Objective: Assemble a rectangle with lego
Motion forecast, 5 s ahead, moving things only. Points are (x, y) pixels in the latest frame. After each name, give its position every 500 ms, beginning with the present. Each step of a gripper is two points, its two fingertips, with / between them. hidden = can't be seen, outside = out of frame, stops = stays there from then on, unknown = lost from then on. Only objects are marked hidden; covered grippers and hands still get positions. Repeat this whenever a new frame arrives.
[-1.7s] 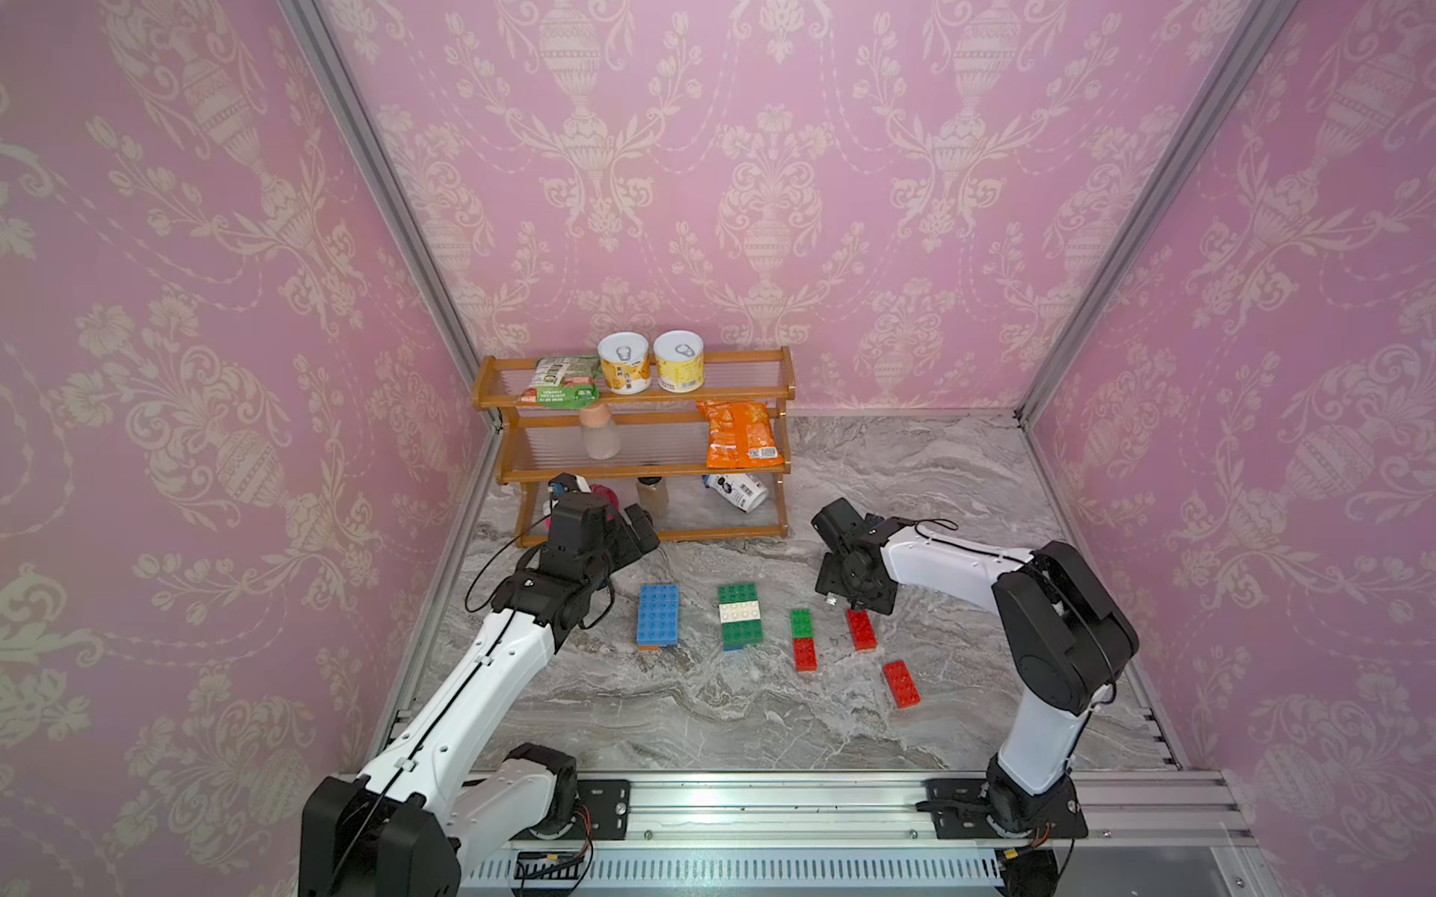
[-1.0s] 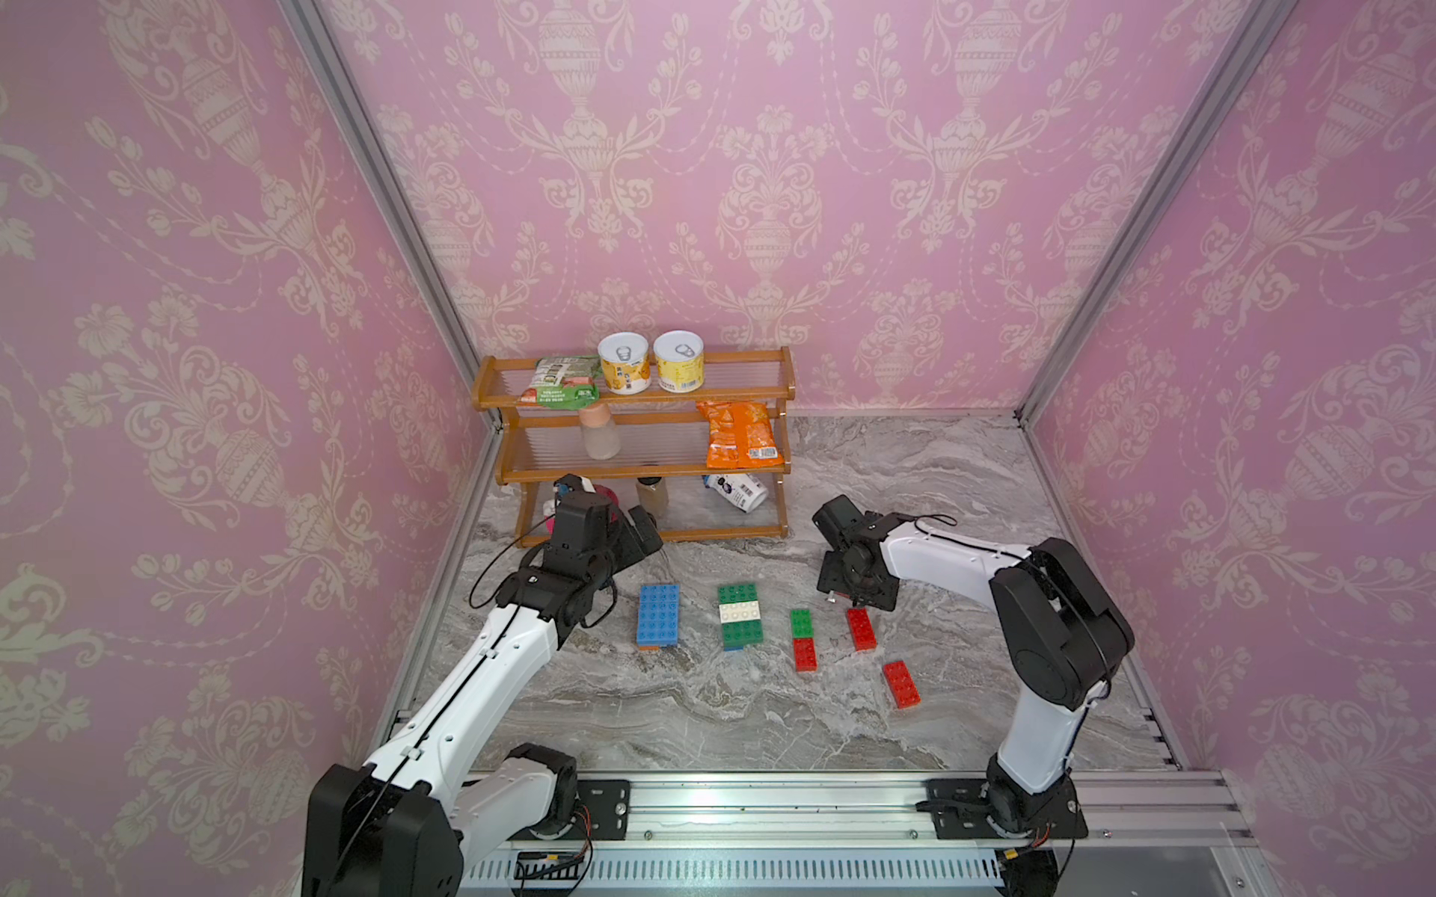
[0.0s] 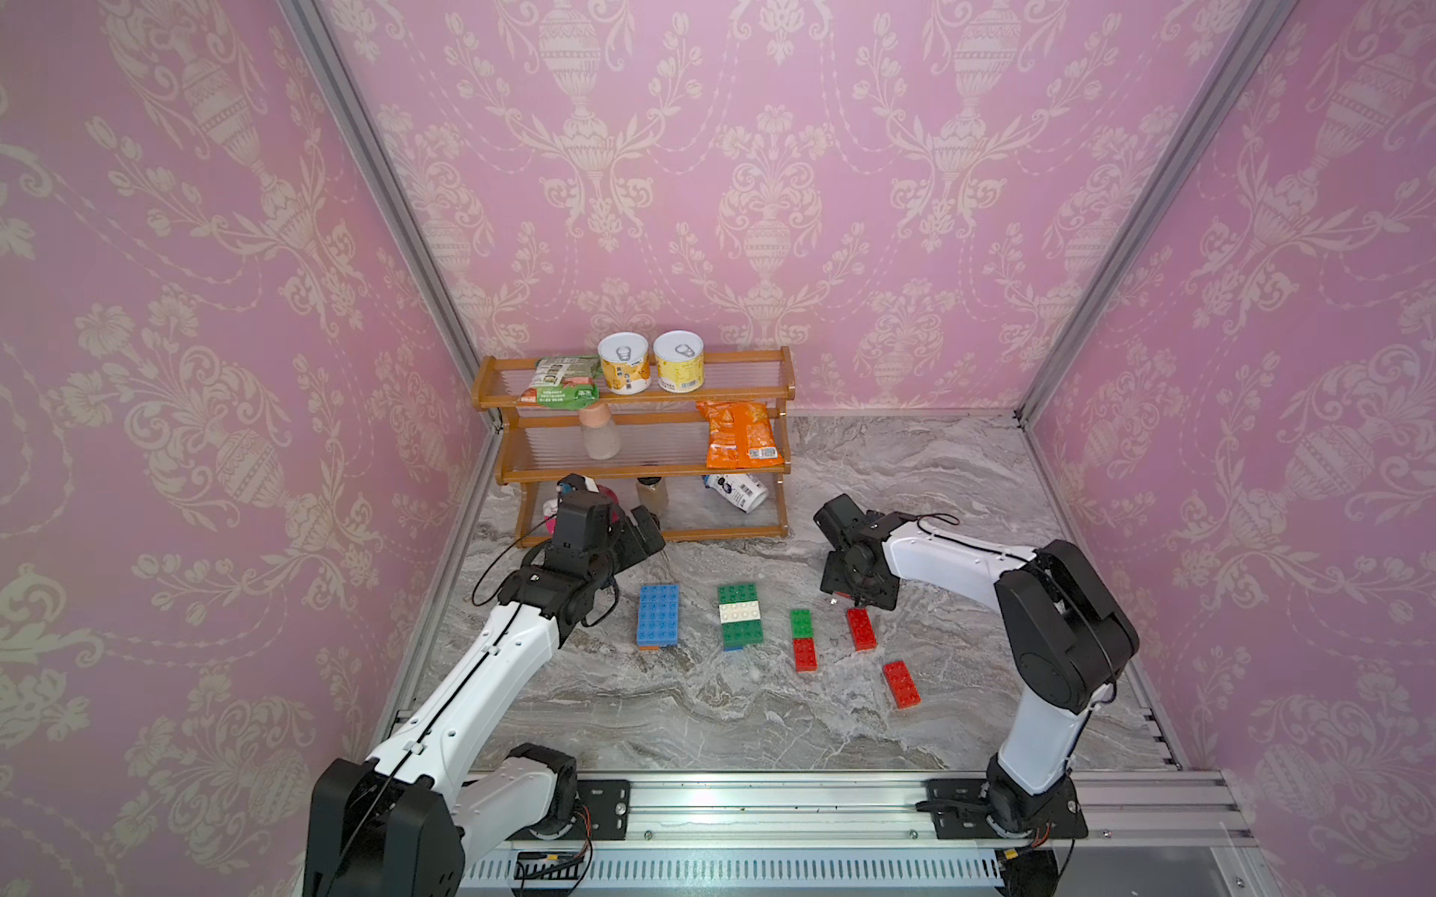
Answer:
robot's right gripper: (835, 585)/(875, 596) (838, 585)/(873, 595) (829, 588)/(867, 597) (798, 634)/(837, 632) stops

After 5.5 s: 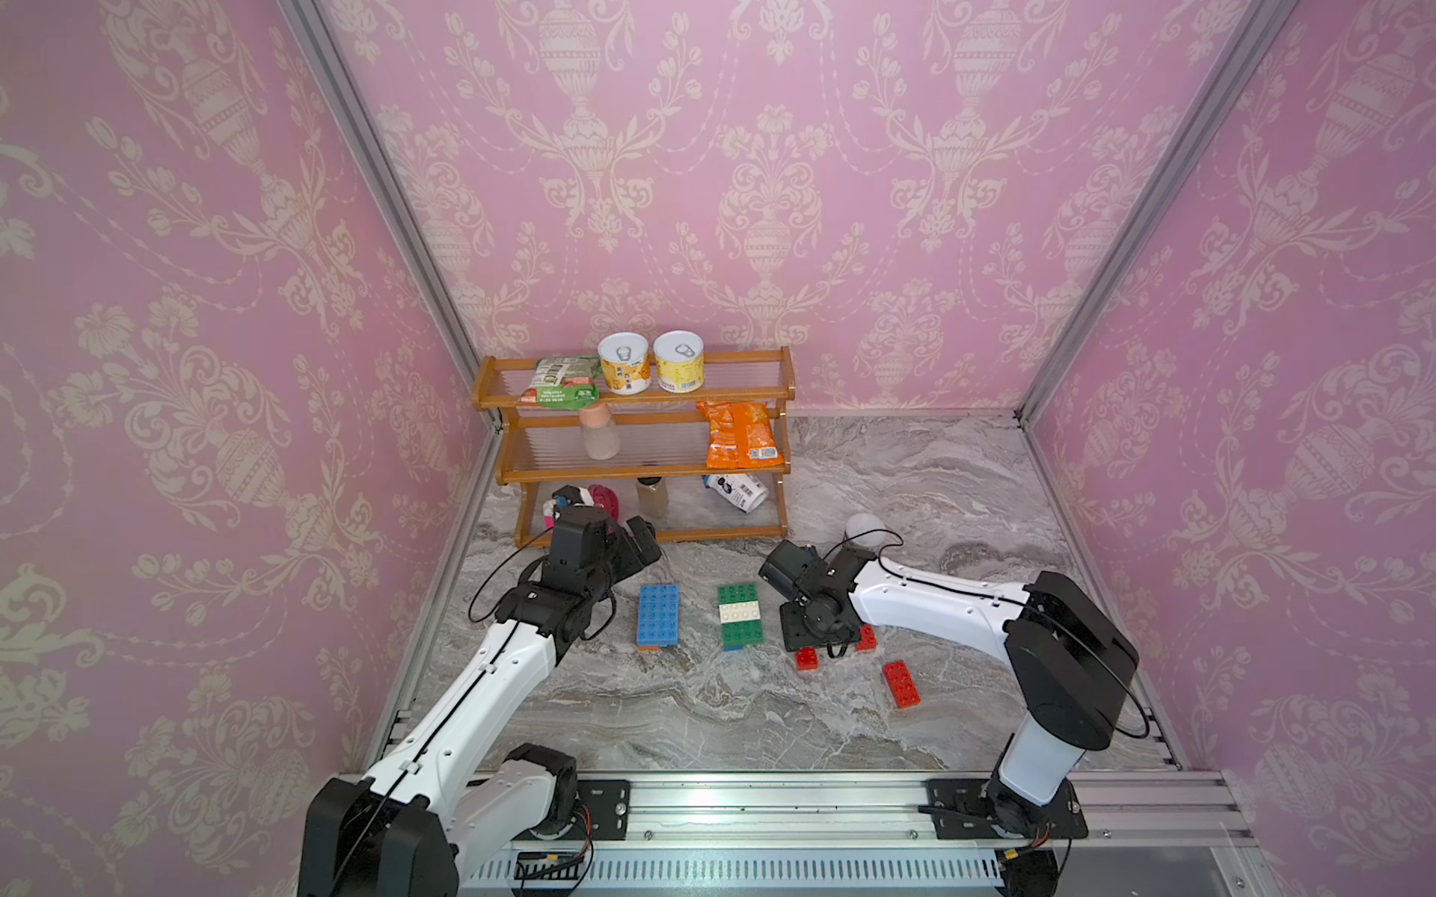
robot's right gripper: (794, 638)/(831, 633) (794, 642)/(832, 635) (794, 639)/(831, 634) (797, 639)/(834, 633) (795, 640)/(833, 634) (794, 641)/(835, 634) (792, 636)/(844, 629) (843, 656)/(876, 658) (855, 694)/(881, 699) (879, 687)/(924, 700) (888, 681)/(945, 705)

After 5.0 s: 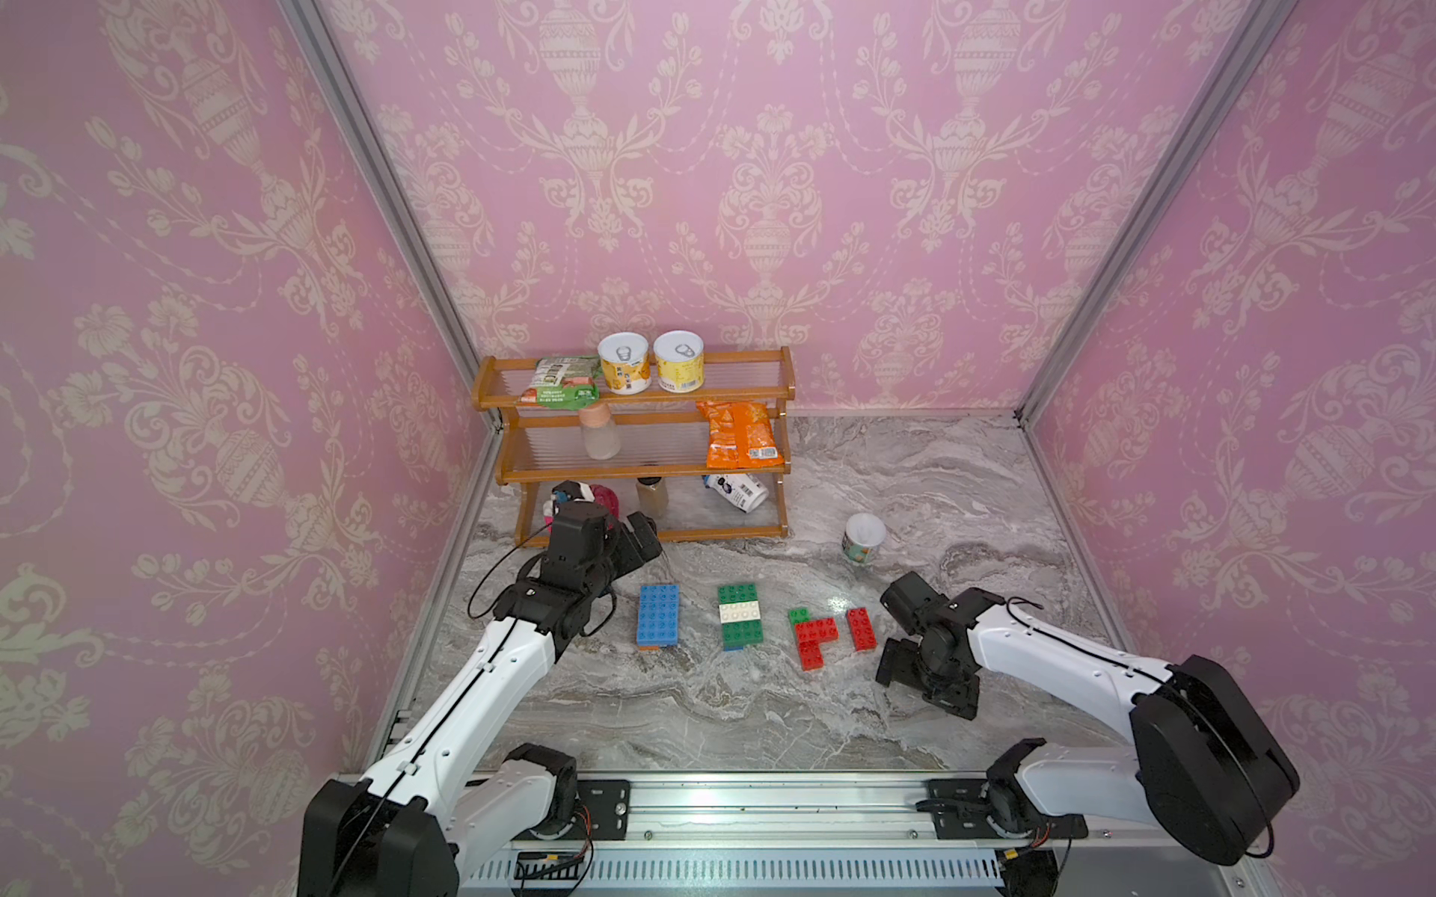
red lego brick: hidden hidden hidden (921, 669) (876, 621) (827, 588) (817, 598) (812, 607) stops
robot's right gripper: (888, 684)/(945, 708) (890, 662)/(946, 685) (901, 664)/(949, 680) (900, 664)/(939, 674) (852, 615)/(891, 616) (801, 589)/(837, 581) (787, 602)/(821, 592) (787, 611)/(822, 600) stops

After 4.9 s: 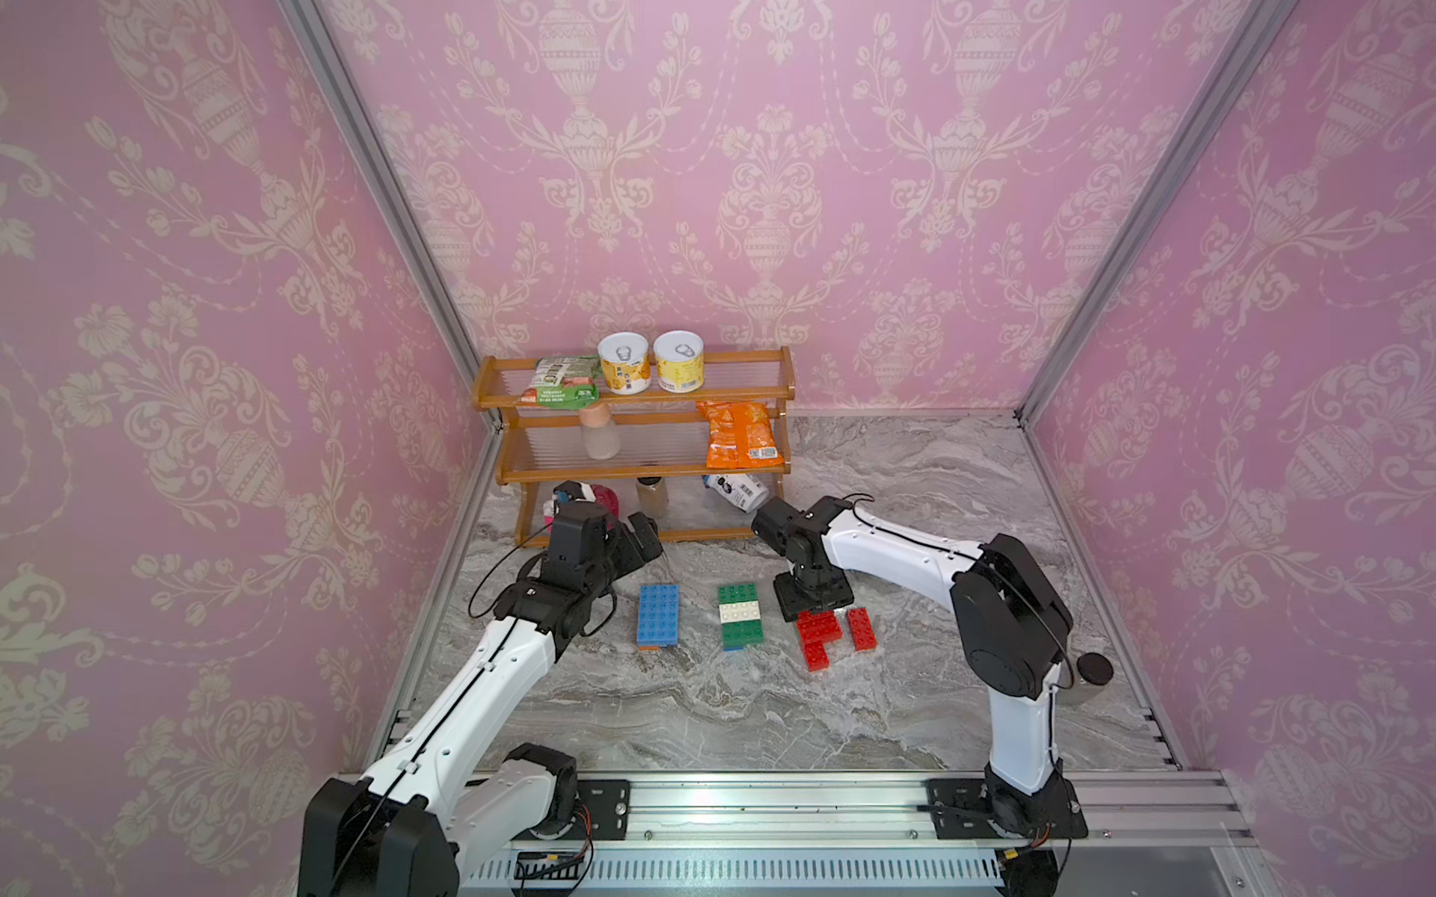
robot's right gripper: (793, 617)/(828, 607) (794, 617)/(829, 607) (794, 618)/(830, 609) (798, 605)/(835, 603) (792, 600)/(840, 599) (847, 612)/(870, 615) (850, 676)/(860, 679) (833, 662)/(841, 665) (876, 637)/(892, 644) (857, 618)/(909, 628) (853, 617)/(899, 624)

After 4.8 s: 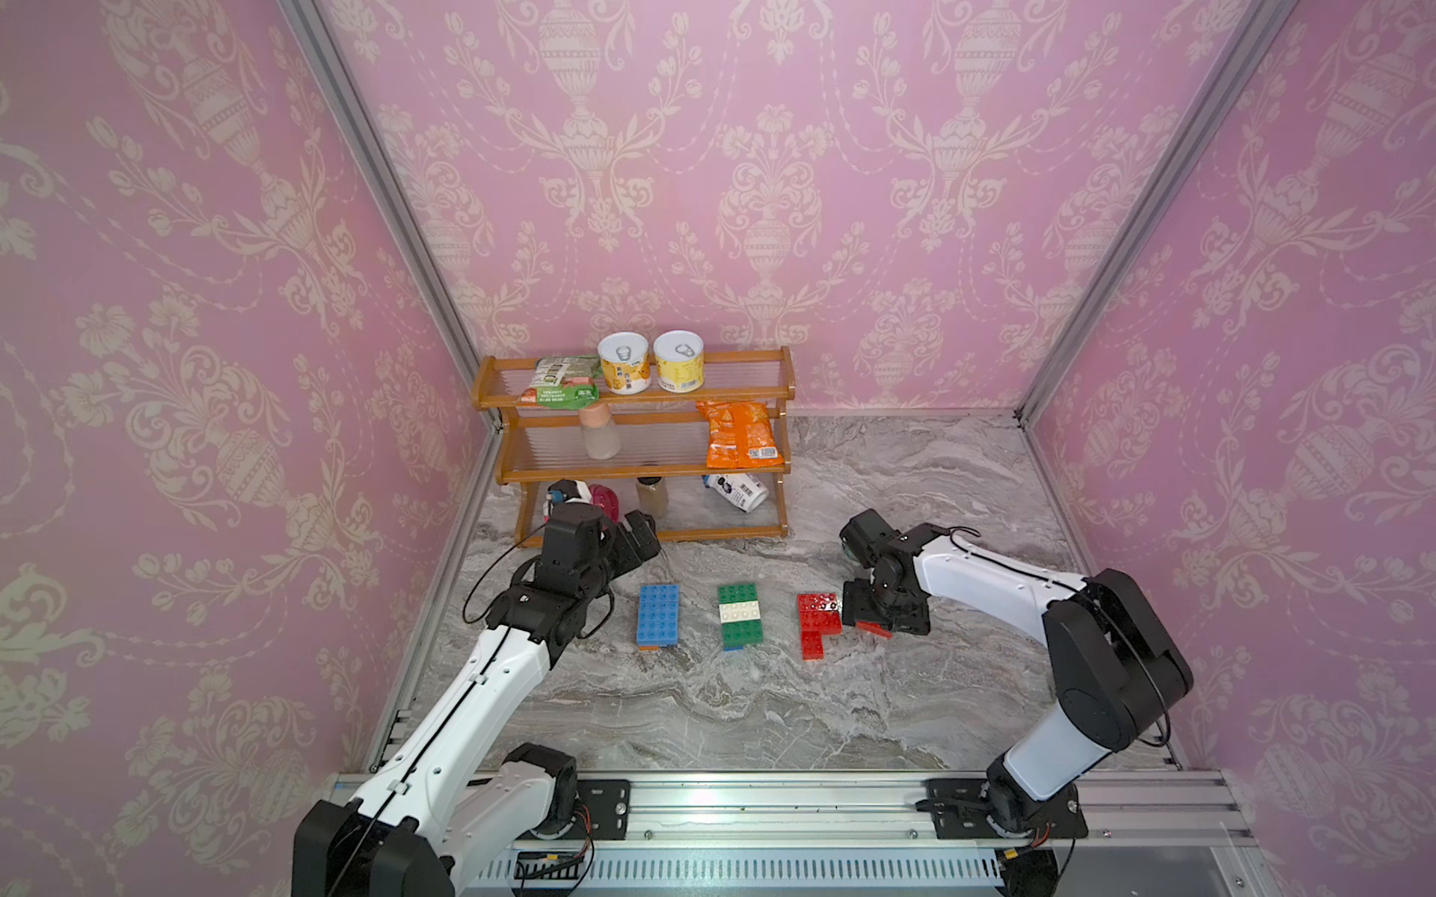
red lego brick: (875, 623) (875, 623) (877, 623) hidden hidden hidden hidden hidden (826, 639) stops
robot's right gripper: (852, 621)/(900, 627) (852, 613)/(898, 621) (856, 618)/(897, 626) (860, 609)/(897, 617) (827, 639)/(866, 640) (800, 645)/(838, 643) stops

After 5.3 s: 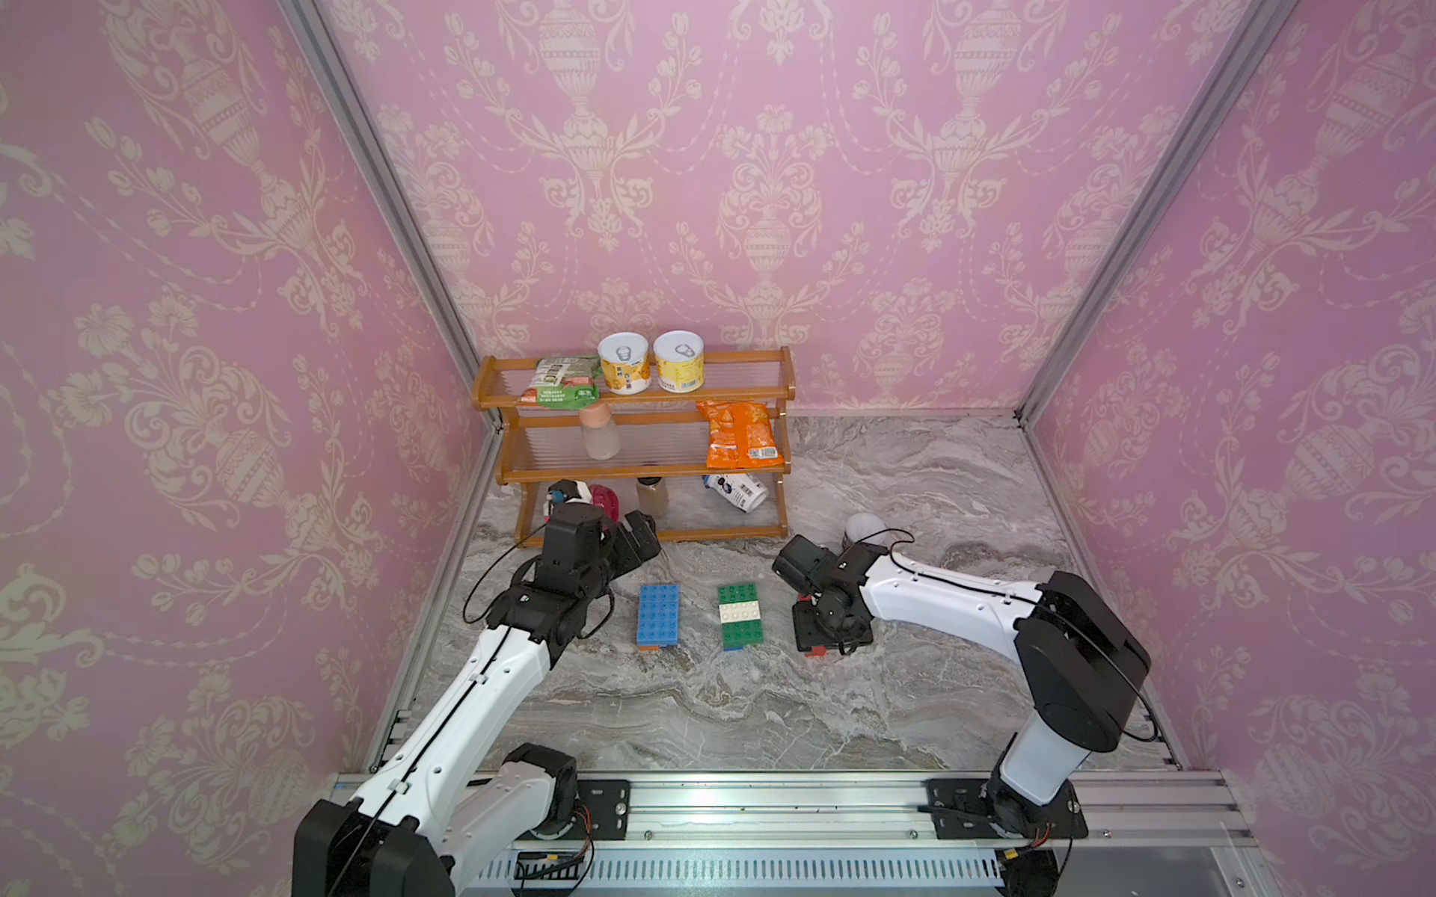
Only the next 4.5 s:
robot's left gripper: (602, 546)/(652, 521) (602, 546)/(652, 521) (603, 548)/(653, 522) (603, 547)/(653, 522) (603, 547)/(653, 522) (600, 546)/(650, 521) (584, 544)/(638, 520) (550, 534)/(609, 510) (486, 552)/(546, 525) (495, 579)/(554, 560)
robot's right gripper: (805, 642)/(843, 638) (805, 641)/(842, 640) (801, 639)/(838, 637) (800, 639)/(837, 636) (799, 647)/(847, 642) (800, 638)/(858, 633) (825, 620)/(886, 618) (864, 596)/(926, 601) (910, 556)/(970, 574) (934, 555)/(993, 571)

